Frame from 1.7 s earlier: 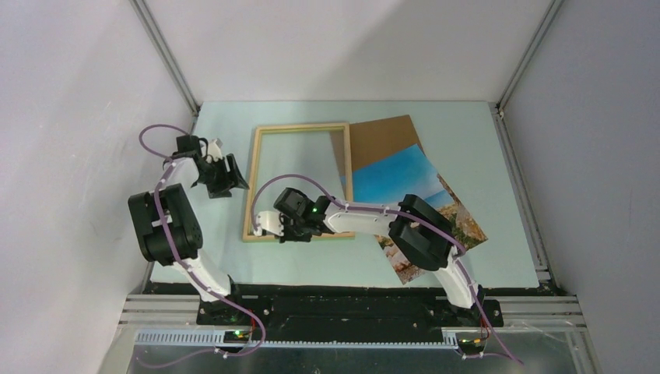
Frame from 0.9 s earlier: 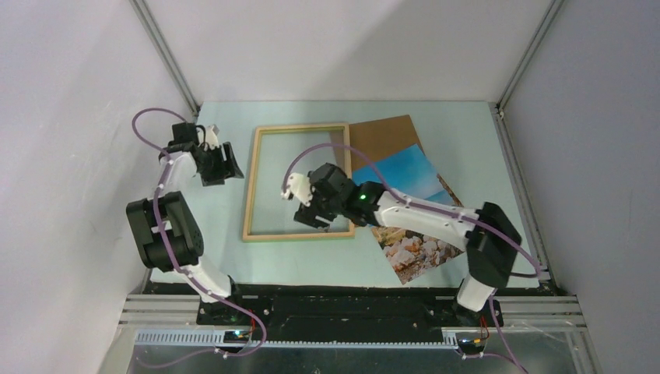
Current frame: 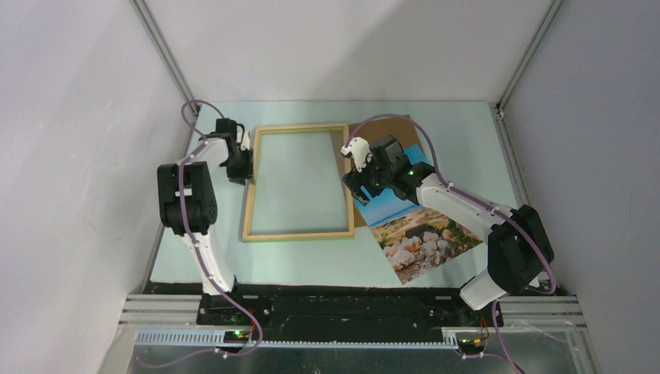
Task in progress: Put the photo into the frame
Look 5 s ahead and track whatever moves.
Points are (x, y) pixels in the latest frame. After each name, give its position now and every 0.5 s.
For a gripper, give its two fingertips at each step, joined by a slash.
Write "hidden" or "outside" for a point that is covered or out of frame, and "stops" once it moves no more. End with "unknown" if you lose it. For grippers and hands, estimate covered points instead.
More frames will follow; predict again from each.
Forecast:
wooden picture frame: (300, 181) (300, 182) (298, 183) (288, 183) (282, 183) (291, 180) stops
robot's left gripper: (246, 183)/(254, 182) (251, 183)/(253, 183) (249, 183)/(252, 183) (231, 186)/(233, 186) (232, 189)/(234, 188) (242, 180)/(245, 180) (234, 178)/(254, 177) (269, 162)/(292, 168) (338, 198)/(356, 208) (362, 221)/(382, 224) (370, 234)/(391, 233)
robot's right gripper: (354, 194)/(368, 176) (370, 187)/(388, 174) (379, 185)/(396, 177) (380, 189)/(398, 181) (379, 190)/(398, 182) (382, 178)/(403, 170) (400, 177)/(424, 172) (441, 191)/(467, 189) (447, 208)/(470, 206) (443, 208)/(463, 206) (440, 206)/(458, 204)

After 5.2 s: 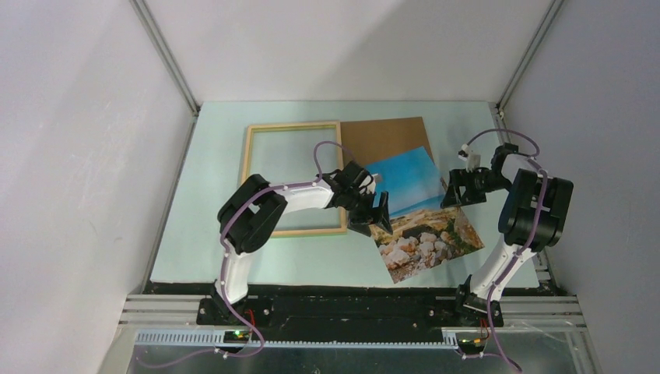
beach photo: (412, 211) (413, 210) (416, 210) (418, 209) (418, 209) (417, 208) (417, 199) (423, 176) (429, 145) (409, 143) (395, 172)
robot's left gripper: (372, 235)/(392, 233) (373, 235)/(393, 233) (373, 235)/(393, 234) (373, 235)/(393, 234) (373, 234)/(393, 233) (373, 232)/(393, 231) (369, 225)/(389, 225) (361, 204)/(380, 205) (343, 166)/(363, 167) (330, 138)/(348, 130) (320, 161)/(333, 141)
robot's right gripper: (441, 206)/(457, 204) (445, 206)/(455, 208) (452, 200)/(459, 204) (456, 197)/(462, 204) (456, 196)/(461, 203) (448, 198)/(452, 204) (442, 199)/(442, 199) (443, 177)/(443, 177) (448, 142)/(448, 142) (413, 153)/(413, 153) (378, 180)/(378, 180)

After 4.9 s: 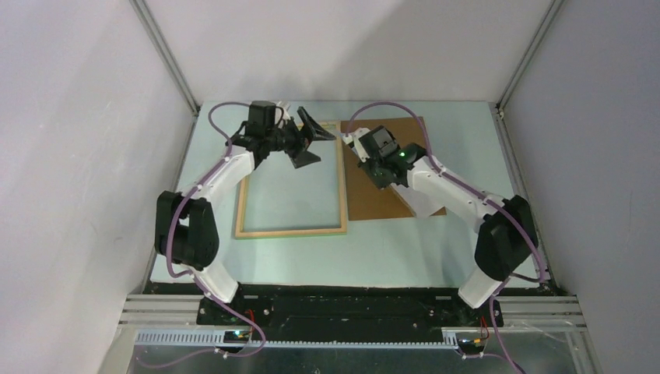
beach photo: (396, 172) (386, 175) (381, 175) (376, 176) (364, 177) (338, 177) (310, 179) (293, 175) stops
robot's left gripper: (321, 158)/(334, 138) (322, 156)/(333, 134) (329, 162)/(339, 144) (337, 161)/(339, 157) (332, 160)/(332, 160) (304, 160)/(304, 160) (269, 165)/(269, 165) (259, 160)/(259, 160) stops
robot's right gripper: (381, 179)/(381, 179) (363, 186)/(363, 186) (354, 187)/(354, 187) (346, 189)/(351, 184) (337, 189)/(358, 172) (351, 183)/(373, 167) (358, 189)/(380, 173) stops

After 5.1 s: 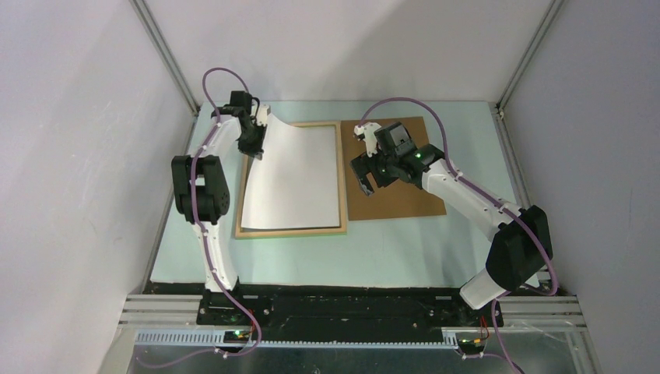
robot's left gripper: (260, 158)/(261, 158) (250, 157)/(266, 159) (240, 156)/(264, 160) (259, 160)/(283, 166) (282, 166)/(305, 172) (283, 173)/(306, 178) (284, 180)/(307, 184) (283, 180)/(306, 183) (282, 179)/(305, 182) (281, 179)/(305, 181) (286, 174)/(310, 176)
robot's right gripper: (362, 187)/(384, 172) (362, 187)/(384, 172) (367, 184)/(390, 170) (387, 174)/(413, 165) (402, 184)/(427, 178) (401, 185)/(426, 179) (402, 186)/(427, 180) (402, 186)/(427, 180) (403, 186)/(427, 180) (405, 184)/(430, 180) (417, 177)/(442, 177)

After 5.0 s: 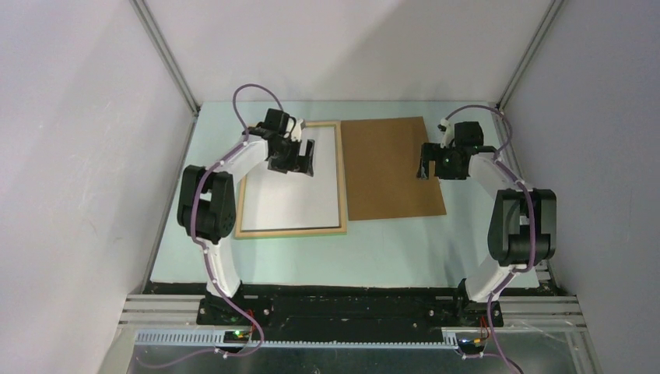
wooden picture frame: (293, 179) (293, 179) (293, 179) (286, 179) (278, 179) stops
beach photo: (293, 178) (293, 178) (293, 178) (286, 178) (278, 178) stops
robot's left gripper: (289, 172)/(313, 174) (348, 156)/(369, 161) (356, 177)/(378, 179) (345, 176)/(368, 177) (335, 173)/(358, 172) (339, 173)/(362, 172) (345, 177)/(368, 175) (345, 180)/(368, 178) (343, 185)/(366, 184) (348, 188)/(368, 186) (353, 194)/(372, 192)
robot's right gripper: (418, 176)/(442, 177) (424, 175)/(448, 180) (431, 174)/(453, 182) (429, 172)/(451, 180) (427, 158)/(448, 165) (419, 154)/(437, 163) (417, 154)/(433, 164) (418, 160)/(432, 169) (420, 145)/(429, 151) (414, 139)/(421, 141) (396, 132)/(403, 132)

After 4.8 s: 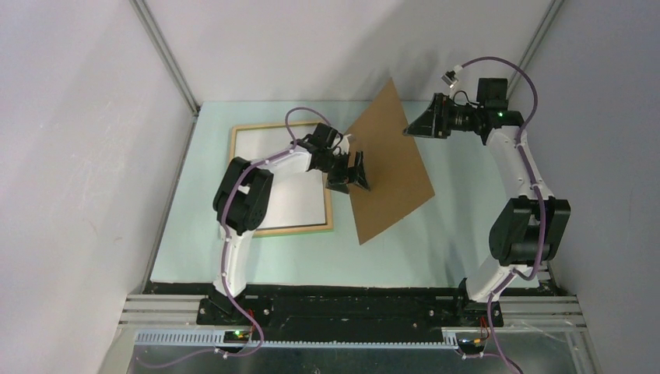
brown backing board: (383, 165) (378, 165) (375, 166) (372, 167) (366, 170) (356, 173) (346, 176) (340, 177) (336, 180) (320, 173) (295, 162)
robot's left gripper: (351, 192)/(370, 190) (355, 199)/(374, 198) (344, 179)/(363, 178) (344, 148)/(362, 141) (347, 143)/(365, 130) (346, 151)/(364, 138) (331, 160)/(344, 152) (323, 163)/(328, 160) (315, 165)/(315, 165) (296, 162)/(296, 162) (265, 152)/(265, 152)
robot's right gripper: (402, 132)/(410, 134) (383, 143)/(389, 143) (379, 147)/(384, 148) (374, 150)/(379, 149) (366, 157)/(371, 154) (364, 160)/(368, 157) (380, 158)/(386, 157) (383, 163)/(390, 163) (383, 167)/(390, 167) (382, 169)/(389, 170) (372, 176)/(382, 173)

